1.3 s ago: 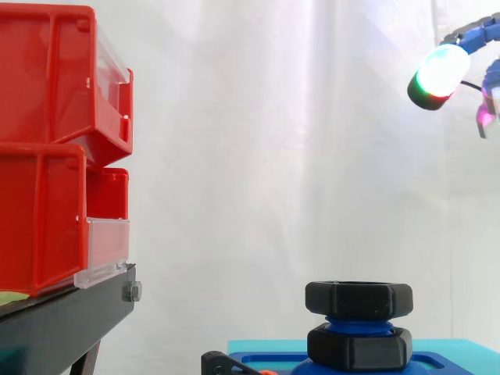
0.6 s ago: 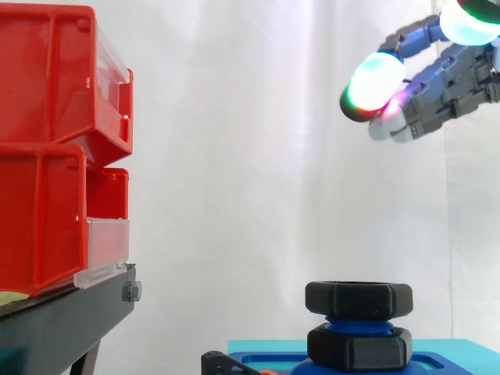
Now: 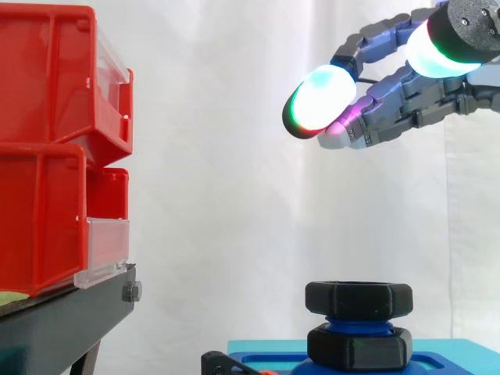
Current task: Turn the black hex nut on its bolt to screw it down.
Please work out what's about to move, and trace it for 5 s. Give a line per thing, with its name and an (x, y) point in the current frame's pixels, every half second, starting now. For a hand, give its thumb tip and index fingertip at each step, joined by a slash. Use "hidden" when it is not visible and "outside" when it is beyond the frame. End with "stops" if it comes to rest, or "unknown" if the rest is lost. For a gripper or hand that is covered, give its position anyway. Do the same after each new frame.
five-fingered robot hand: (419, 63)/(305, 130) (398, 85)/(284, 148) (377, 107)/(264, 166) (356, 129)/(244, 184) (314, 203)/(214, 263) (331, 238)/(245, 293) (335, 287)/(255, 328) (335, 307)/(260, 339) (333, 288)/(263, 322) (348, 289)/(281, 329) (358, 284)/(294, 332)

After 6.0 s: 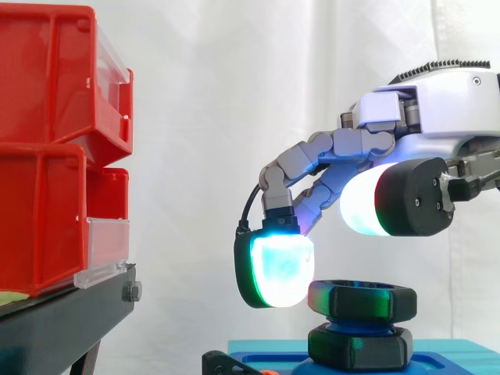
five-fingered robot hand: (349, 213)/(281, 304) (344, 196)/(277, 293) (339, 180)/(273, 283) (325, 183)/(260, 285) (319, 199)/(258, 293) (323, 215)/(266, 301) (327, 228)/(272, 308) (331, 231)/(274, 312) (334, 235)/(274, 313) (337, 241)/(275, 314) (342, 246)/(281, 318)

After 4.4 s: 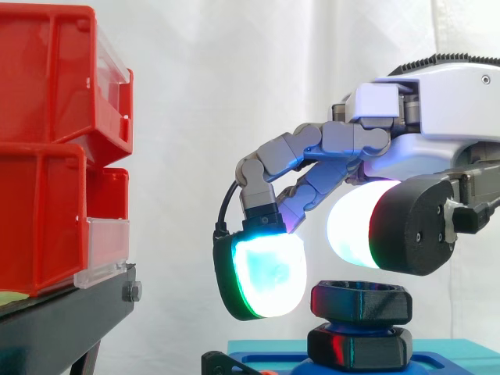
five-fingered robot hand: (336, 240)/(274, 313) (341, 245)/(280, 317) (346, 248)/(285, 320) (347, 247)/(289, 316) (340, 248)/(286, 307) (332, 245)/(293, 295) (330, 210)/(290, 264) (320, 178)/(279, 239) (320, 185)/(277, 249) (331, 207)/(283, 271) (337, 230)/(278, 290)

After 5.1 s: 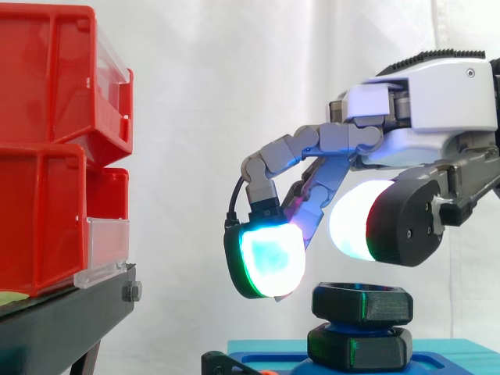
five-fingered robot hand: (337, 234)/(276, 294) (332, 245)/(271, 302) (334, 241)/(270, 301) (335, 234)/(267, 299) (334, 226)/(265, 297) (339, 246)/(276, 313) (342, 250)/(283, 316) (348, 249)/(285, 313) (335, 216)/(275, 283) (310, 162)/(260, 237) (299, 137)/(249, 226)

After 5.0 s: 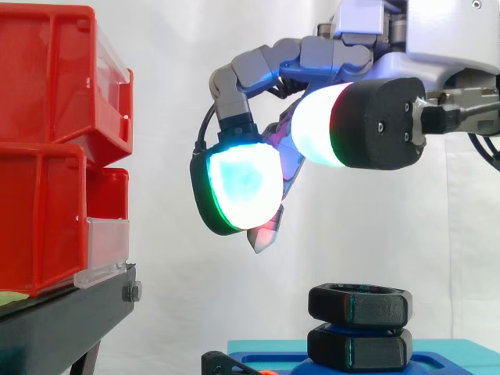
five-fingered robot hand: (299, 137)/(249, 226) (317, 180)/(269, 262) (320, 204)/(278, 276) (328, 208)/(285, 280) (336, 212)/(292, 285) (345, 216)/(291, 291) (353, 220)/(284, 299) (362, 223)/(277, 307) (359, 238)/(284, 298) (370, 265)/(291, 305) (377, 286)/(295, 311)

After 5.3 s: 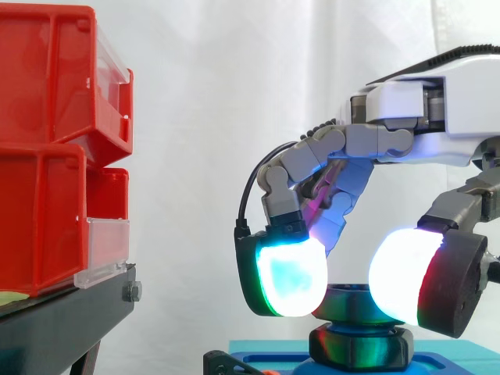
five-fingered robot hand: (377, 292)/(295, 313) (379, 268)/(301, 300) (361, 202)/(302, 263) (332, 156)/(264, 237) (330, 165)/(250, 256) (330, 191)/(238, 271) (342, 236)/(255, 293) (359, 271)/(283, 315) (363, 278)/(291, 317) (363, 280)/(293, 314) (364, 281)/(295, 310)

